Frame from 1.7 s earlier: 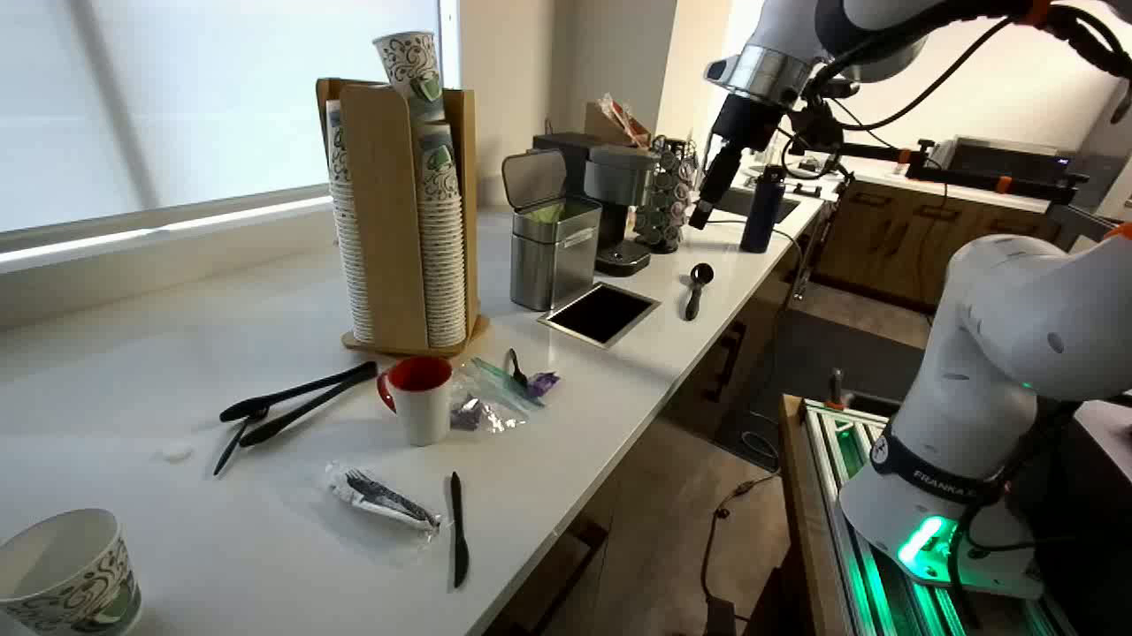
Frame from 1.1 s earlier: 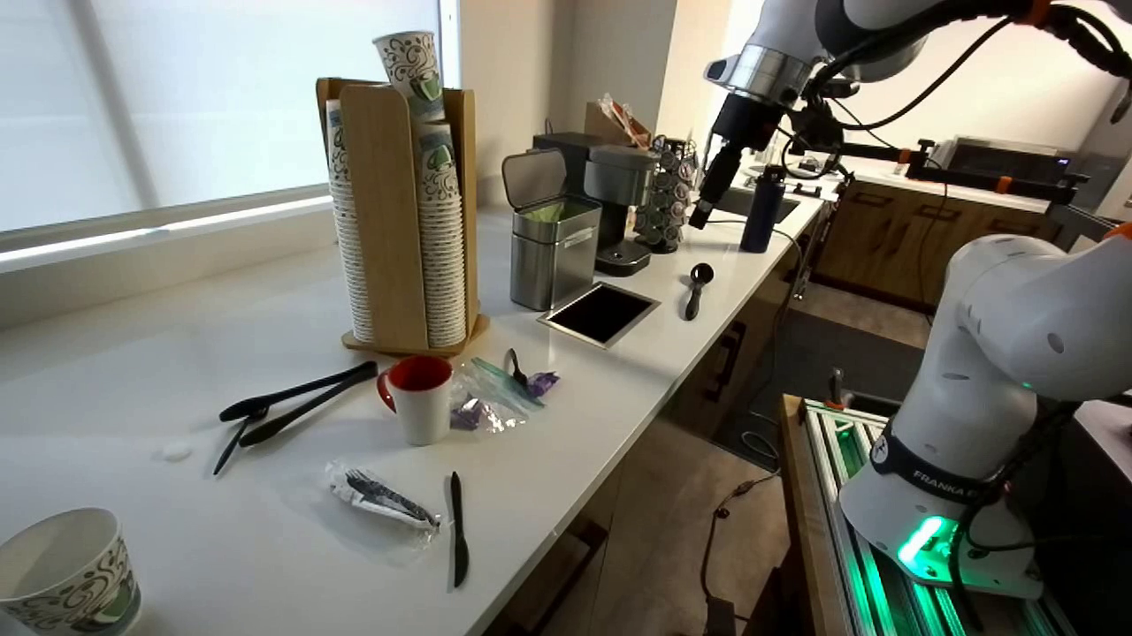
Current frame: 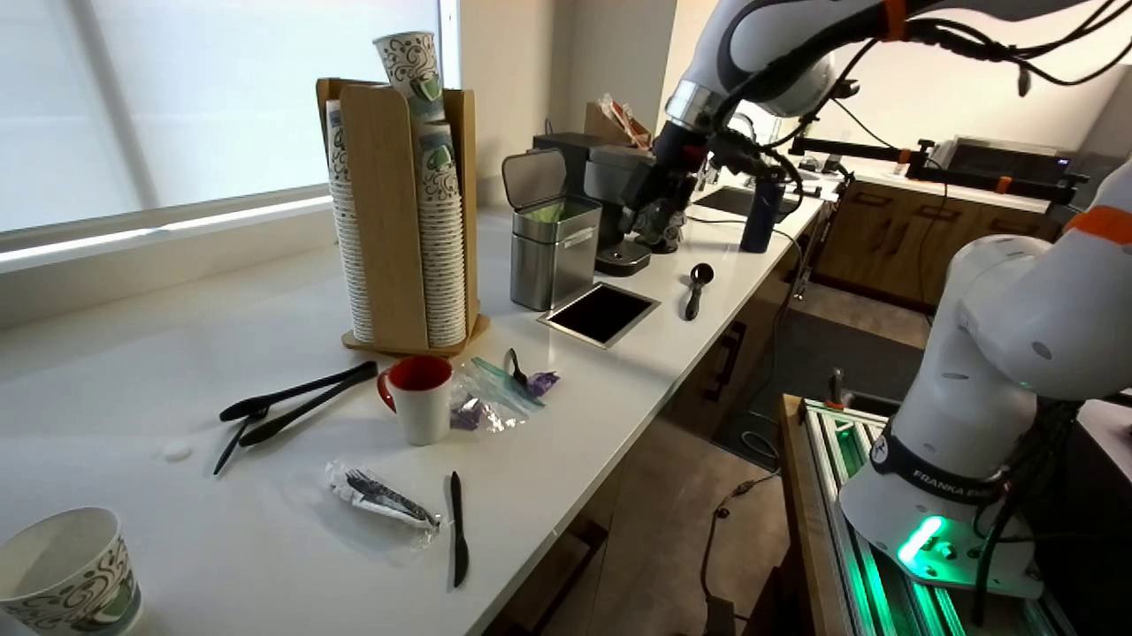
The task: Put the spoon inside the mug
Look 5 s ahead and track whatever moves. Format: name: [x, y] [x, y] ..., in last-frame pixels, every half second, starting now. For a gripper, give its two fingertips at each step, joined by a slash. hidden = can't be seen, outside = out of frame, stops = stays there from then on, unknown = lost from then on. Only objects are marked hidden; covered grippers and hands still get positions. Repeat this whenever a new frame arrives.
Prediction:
gripper: [653, 233]/[624, 233] [631, 241]/[594, 242] [625, 242]/[585, 241] [589, 288]/[544, 296] [587, 297]/[543, 311] [565, 316]/[521, 327] [556, 321]/[512, 330] [535, 337]/[490, 341] [539, 343]/[494, 347] [538, 354]/[495, 359] [526, 361]/[495, 365]

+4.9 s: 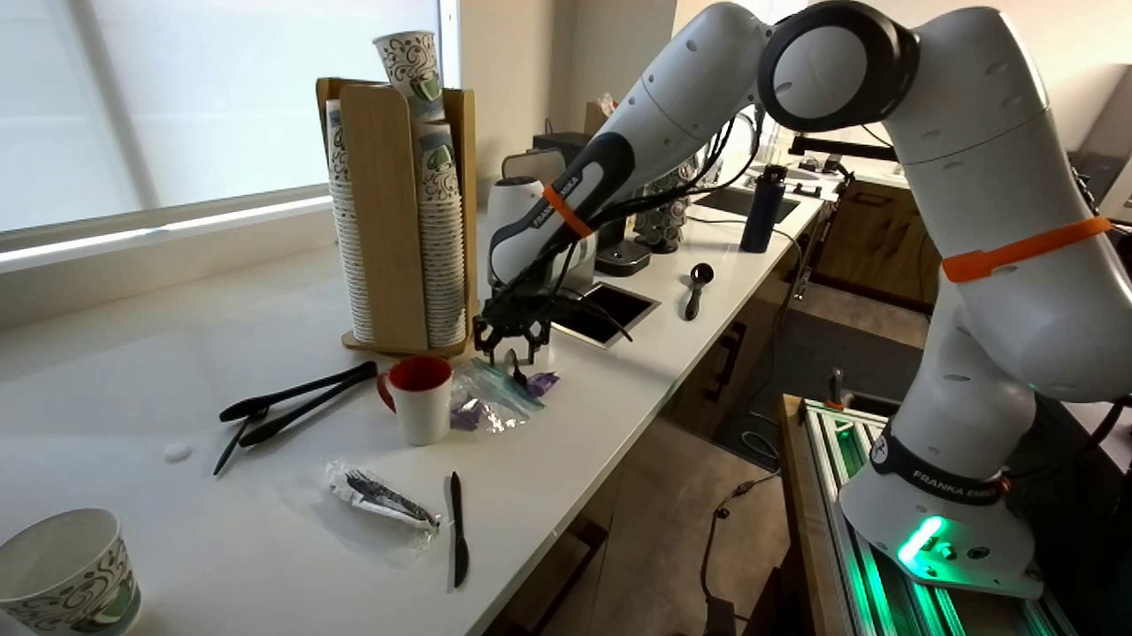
black plastic spoon: [515, 371] [511, 370] [506, 363] [498, 348] [490, 332] [486, 334] [465, 329] [439, 319] [424, 325] [408, 324] [388, 350]
gripper: [530, 361]/[494, 365] [511, 363]/[499, 364] [503, 360]/[500, 360] [491, 340]/[488, 341] [478, 320]/[476, 321] [479, 322]/[476, 322] [449, 324]/[446, 325] [429, 307]/[426, 308] [411, 315]/[408, 317] [394, 316]/[391, 317] [382, 322]/[372, 328]

